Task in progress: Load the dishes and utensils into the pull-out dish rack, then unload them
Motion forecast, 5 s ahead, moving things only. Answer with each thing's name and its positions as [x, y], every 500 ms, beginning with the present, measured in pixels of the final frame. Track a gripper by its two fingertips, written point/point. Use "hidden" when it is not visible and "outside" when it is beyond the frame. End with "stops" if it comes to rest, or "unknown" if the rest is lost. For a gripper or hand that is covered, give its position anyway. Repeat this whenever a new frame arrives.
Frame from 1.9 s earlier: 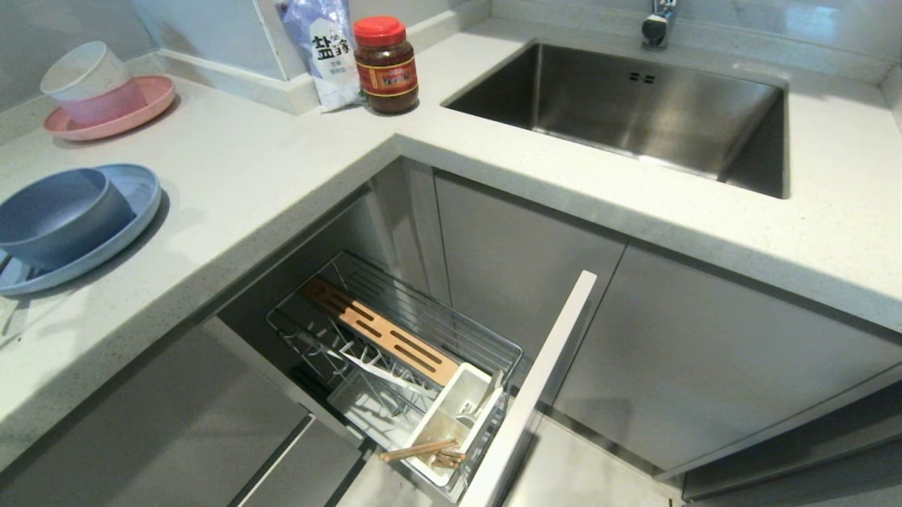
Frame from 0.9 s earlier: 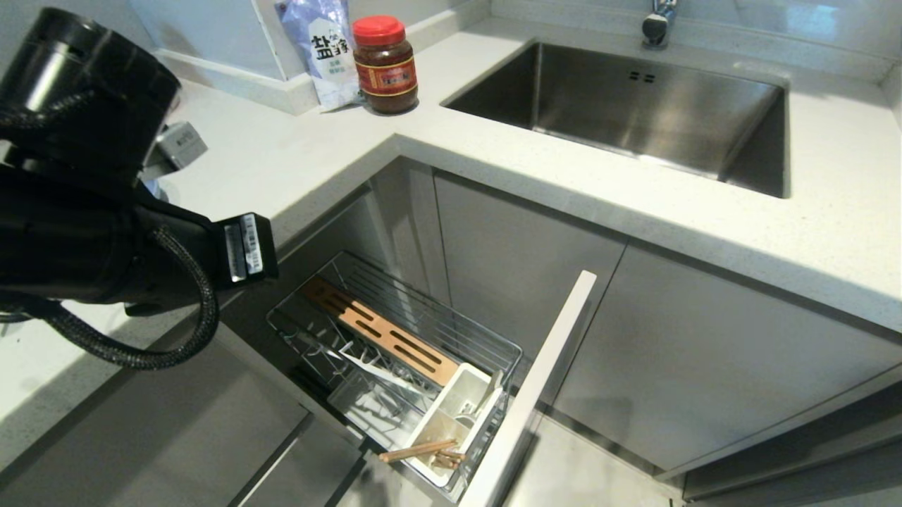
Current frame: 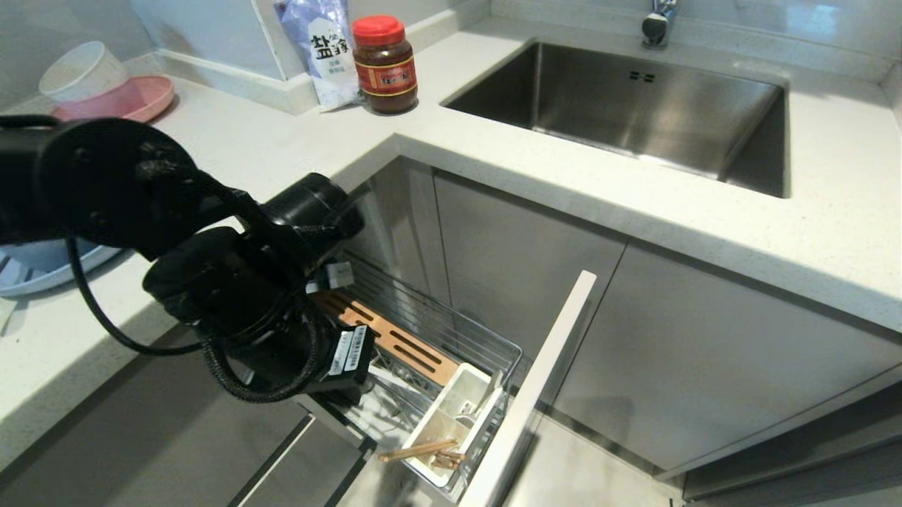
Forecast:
wooden chopstick: [419, 449] [419, 449] [419, 449] [419, 449] [419, 449] [419, 449] [419, 449] [421, 449] [424, 449] [420, 447] [402, 438]
robot's left gripper: [355, 401]/[357, 401] [375, 437]/[376, 437] [361, 449]/[394, 448] [357, 468]/[417, 465] [357, 482]/[428, 479] [360, 489]/[436, 486] [362, 488]/[438, 485] [392, 478]/[427, 475] [408, 479]/[414, 478] [408, 481]/[414, 480] [393, 474]/[399, 473]

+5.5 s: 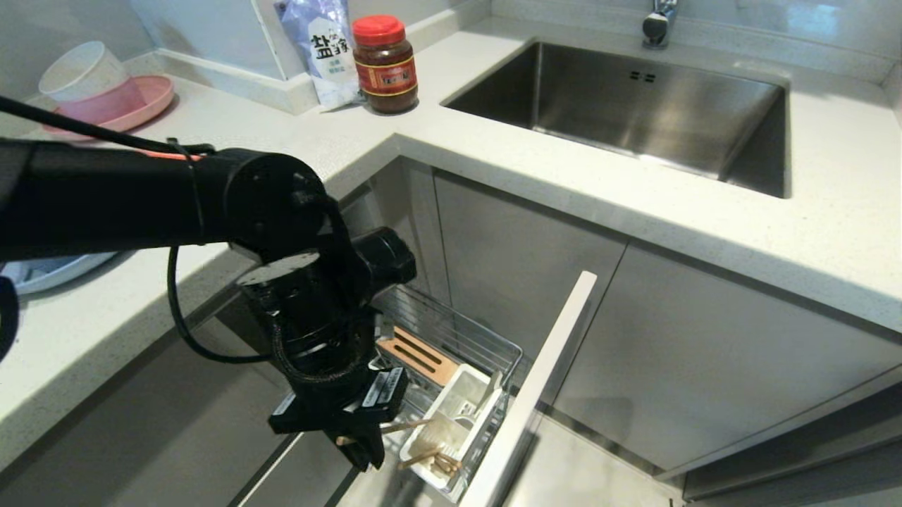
wooden chopstick: [385, 431] [346, 406] [254, 345] [115, 138] hidden hidden hidden hidden hidden hidden hidden
robot's left gripper: [372, 466]/[379, 466] [334, 453]/[341, 453] [246, 402]/[254, 402] [73, 235]/[74, 229] outside outside outside outside outside outside outside

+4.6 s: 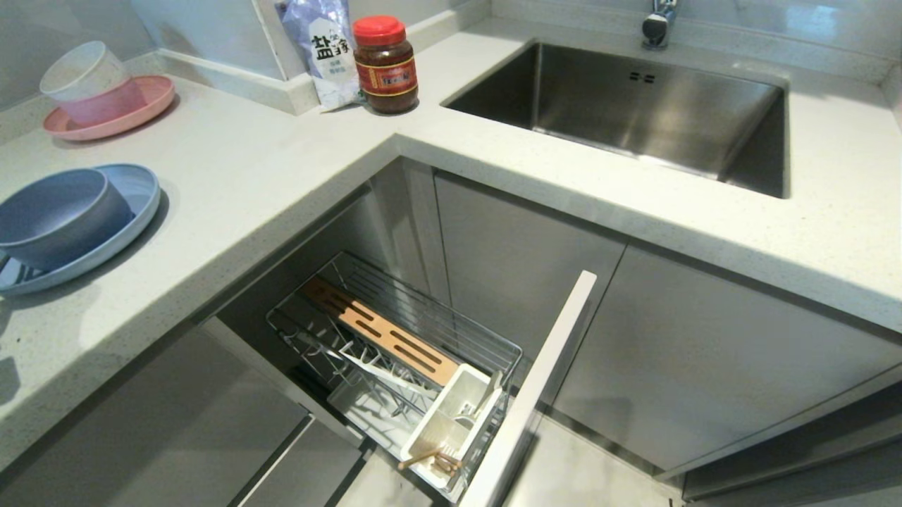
wooden chopstick: hidden hidden hidden hidden [0, 262] [2, 276] [3, 282] stops
robot's left gripper: outside outside outside outside outside outside/[21, 291] outside/[9, 280] outside outside [110, 62]/[111, 60] [278, 212]/[279, 211]

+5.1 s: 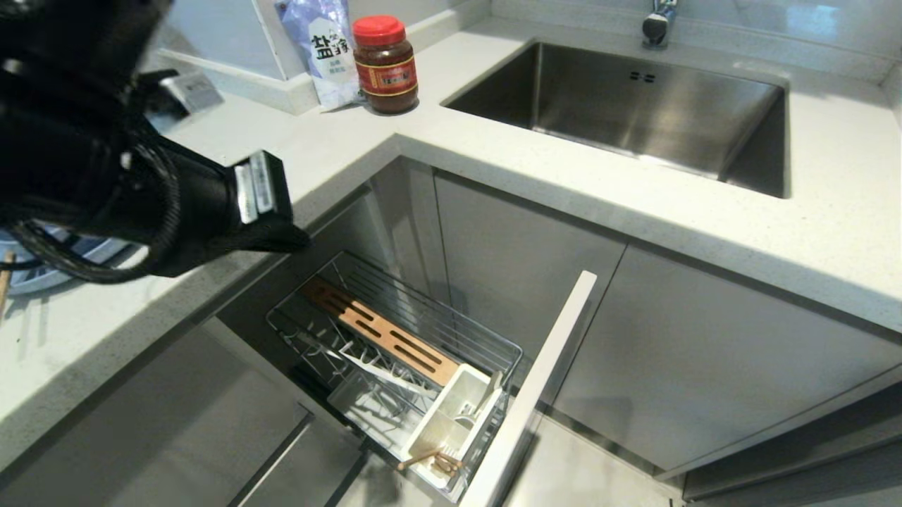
wooden chopstick: [424, 455] [424, 455] [424, 455] [424, 455] [424, 455] [424, 455] [424, 455] [424, 455] [426, 455] [430, 455] [393, 439]
robot's left gripper: [306, 242]/[308, 242] [384, 370]/[386, 370] [410, 432]/[411, 433] [387, 441]/[432, 446] [364, 453]/[429, 461] [355, 470]/[429, 482] [362, 476]/[438, 488] [380, 477]/[430, 484] [413, 483]/[418, 484] [416, 483]/[421, 484] [392, 468]/[398, 468]

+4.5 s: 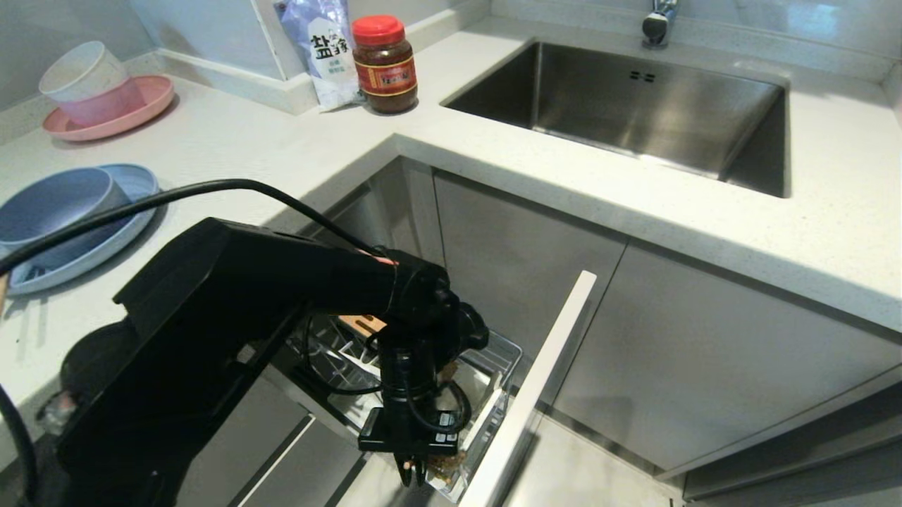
wooden chopstick: [430, 455] [390, 438] [350, 421] [281, 344] hidden hidden hidden hidden hidden hidden hidden
robot's left gripper: [415, 482]/[421, 483] [390, 467]/[397, 468] [355, 460]/[363, 460] [291, 396]/[299, 395] [95, 144]/[98, 136] outside outside outside outside outside outside

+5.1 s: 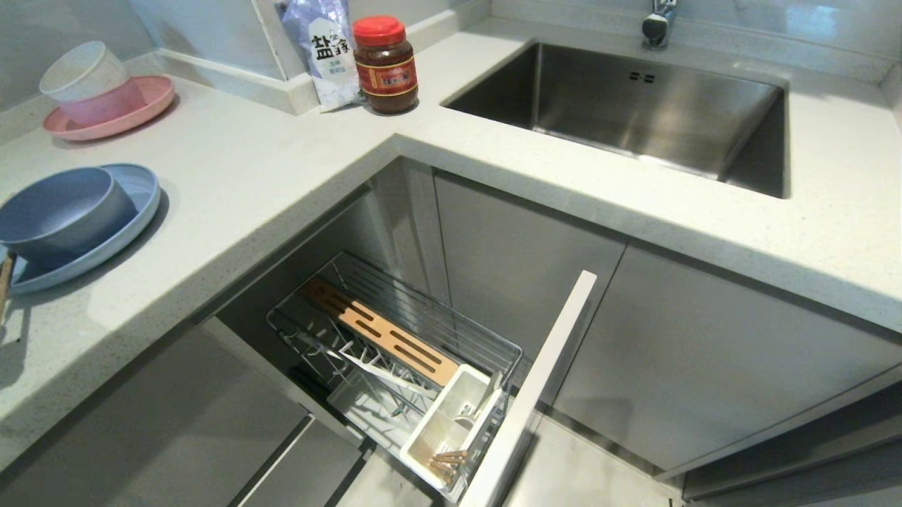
robot's left gripper: outside outside outside outside/[2, 288] outside outside outside stops

